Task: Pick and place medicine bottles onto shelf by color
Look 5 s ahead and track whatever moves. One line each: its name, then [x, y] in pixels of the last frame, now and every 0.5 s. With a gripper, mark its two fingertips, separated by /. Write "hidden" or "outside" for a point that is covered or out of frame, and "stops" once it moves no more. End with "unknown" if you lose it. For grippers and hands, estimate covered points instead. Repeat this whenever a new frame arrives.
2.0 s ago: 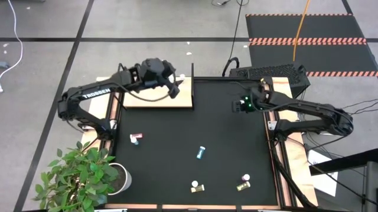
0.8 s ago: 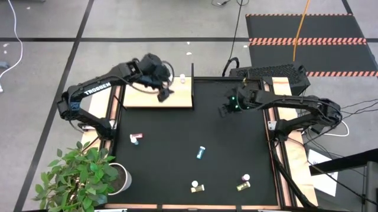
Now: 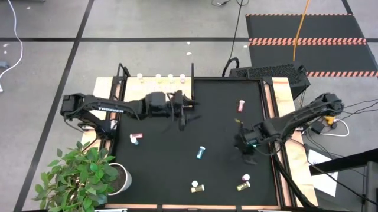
purple medicine bottle: [245, 177] [244, 175] [240, 172] [239, 171] [237, 166] [228, 147] [221, 135] [218, 129] [217, 127] stops
left gripper: [201, 116]/[200, 104] [205, 134]/[202, 120] [204, 135]/[201, 122] [204, 133]/[201, 120] [205, 132]/[202, 119] [207, 132]/[205, 119] [212, 133]/[210, 119] [217, 134]/[216, 120] [219, 132]/[218, 120] [219, 130]/[219, 122] [218, 127]/[218, 122]
right gripper: [237, 153]/[235, 144] [249, 166]/[244, 153] [249, 170]/[243, 159] [243, 173]/[238, 164] [239, 169]/[236, 163] [228, 150]/[226, 145] [221, 139]/[220, 133] [216, 133]/[216, 127] [215, 131]/[215, 126] [215, 131]/[215, 125] [214, 131]/[214, 122]

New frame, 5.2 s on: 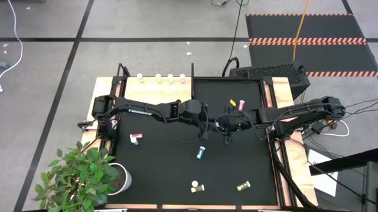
purple medicine bottle: [217, 125] [205, 111] [194, 98] [182, 84] [183, 87] stops
left gripper: [218, 127]/[218, 121] [207, 113]/[206, 108] [196, 99]/[193, 94] [184, 85]/[181, 80] [186, 86]/[182, 82] [187, 87]/[181, 81] [181, 78]/[175, 69] [176, 74]/[168, 67] [176, 81]/[169, 73] [175, 89]/[170, 79] [175, 96]/[171, 85]
right gripper: [213, 131]/[214, 120] [217, 126]/[217, 115] [221, 121]/[219, 111] [224, 115]/[222, 106] [225, 114]/[223, 105] [224, 111]/[221, 102] [233, 106]/[230, 97] [235, 101]/[233, 92] [223, 120]/[221, 112] [211, 138]/[209, 131] [199, 157]/[197, 150]

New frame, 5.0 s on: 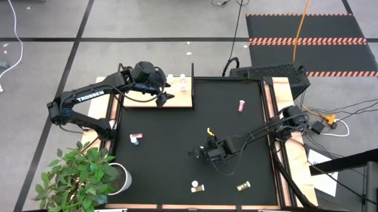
blue medicine bottle: [201, 153] [201, 153] [201, 152] [200, 147] [197, 126] [197, 112] [197, 107] [197, 105] stops
left gripper: [175, 96]/[171, 85] [175, 97]/[171, 86] [175, 97]/[171, 87] [174, 98]/[171, 88] [178, 105]/[177, 93] [187, 108]/[186, 96] [193, 104]/[189, 93] [196, 105]/[194, 95] [200, 107]/[198, 97] stops
right gripper: [199, 157]/[197, 150] [203, 152]/[195, 148] [203, 151]/[196, 148] [202, 148]/[197, 144] [196, 128]/[196, 122] [194, 114]/[197, 108] [195, 109]/[197, 104] [196, 108]/[198, 102] [197, 107]/[199, 100] stops

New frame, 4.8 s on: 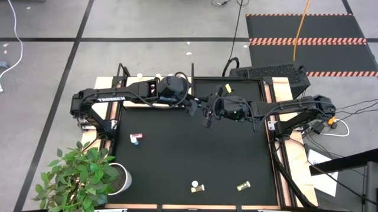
blue medicine bottle: [198, 103] [198, 102] [189, 92] hidden hidden hidden hidden hidden hidden hidden hidden
left gripper: [198, 104]/[198, 99] [198, 104]/[198, 98] [189, 92]/[189, 87] [174, 77]/[172, 72] [169, 82]/[167, 78] [169, 89]/[167, 85] [170, 90]/[168, 86] [171, 91]/[169, 86] [172, 91]/[170, 86] [173, 91]/[170, 86] [173, 89]/[169, 81]
right gripper: [197, 106]/[199, 100] [196, 106]/[198, 97] [197, 107]/[202, 98] [203, 110]/[203, 102] [208, 112]/[206, 106] [207, 108]/[205, 102] stops

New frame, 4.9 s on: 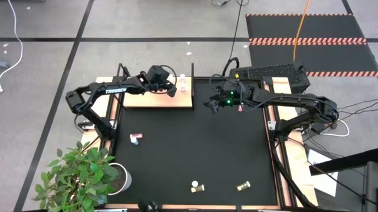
left gripper: [173, 92]/[169, 84] [171, 79]/[165, 69] [174, 90]/[168, 80] [162, 125]/[161, 114] [170, 157]/[171, 145] [176, 158]/[174, 148] [177, 157]/[176, 148] [178, 155]/[176, 147] stops
right gripper: [206, 108]/[206, 101] [204, 108]/[209, 99] [204, 122]/[207, 112] [201, 128]/[203, 118] [223, 163]/[225, 153] [243, 186]/[240, 177] [244, 191]/[240, 183] [242, 188]/[238, 182] [244, 180]/[237, 177] stops

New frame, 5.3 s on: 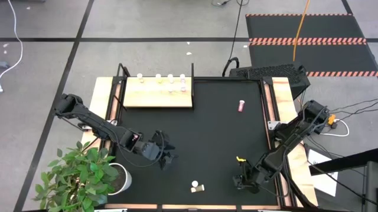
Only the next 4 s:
green medicine bottle: hidden hidden [235, 177] [225, 165] [206, 144] [198, 136] [196, 133] stops
left gripper: [178, 156]/[175, 148] [178, 156]/[175, 147] [179, 155]/[176, 147] [183, 153]/[181, 143] [195, 142]/[194, 131] [196, 140]/[196, 125] [197, 137]/[198, 124] stops
right gripper: [243, 184]/[236, 181] [242, 183]/[236, 181] [238, 181]/[235, 177] [226, 171]/[228, 166] [204, 149]/[208, 144] [196, 140]/[200, 133] [194, 137]/[197, 130] stops

